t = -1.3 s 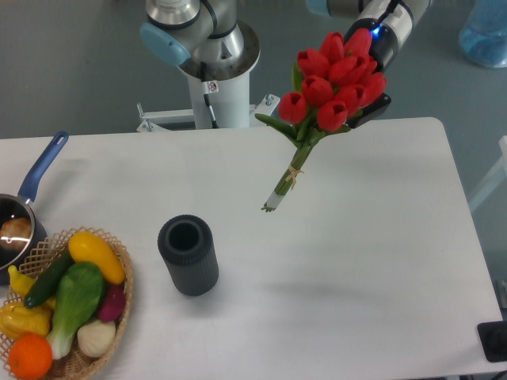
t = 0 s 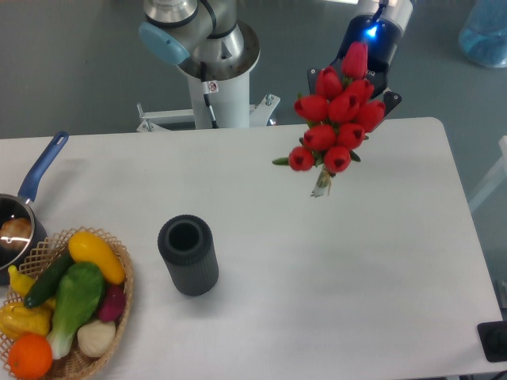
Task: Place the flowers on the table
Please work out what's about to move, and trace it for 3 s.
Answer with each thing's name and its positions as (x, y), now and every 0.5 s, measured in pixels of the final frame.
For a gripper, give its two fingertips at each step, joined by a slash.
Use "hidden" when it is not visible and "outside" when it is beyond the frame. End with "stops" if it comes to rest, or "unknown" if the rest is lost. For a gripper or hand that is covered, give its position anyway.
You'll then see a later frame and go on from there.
red tulip bouquet: (336, 117) (343, 158) (326, 182) (295, 242) (305, 252) (315, 261) (326, 271)
gripper: (342, 151)/(322, 145) (353, 167)/(338, 164) (346, 167)/(334, 165) (308, 232)/(297, 227) (310, 235)/(300, 230) (312, 237)/(295, 230) (329, 241)/(289, 225)

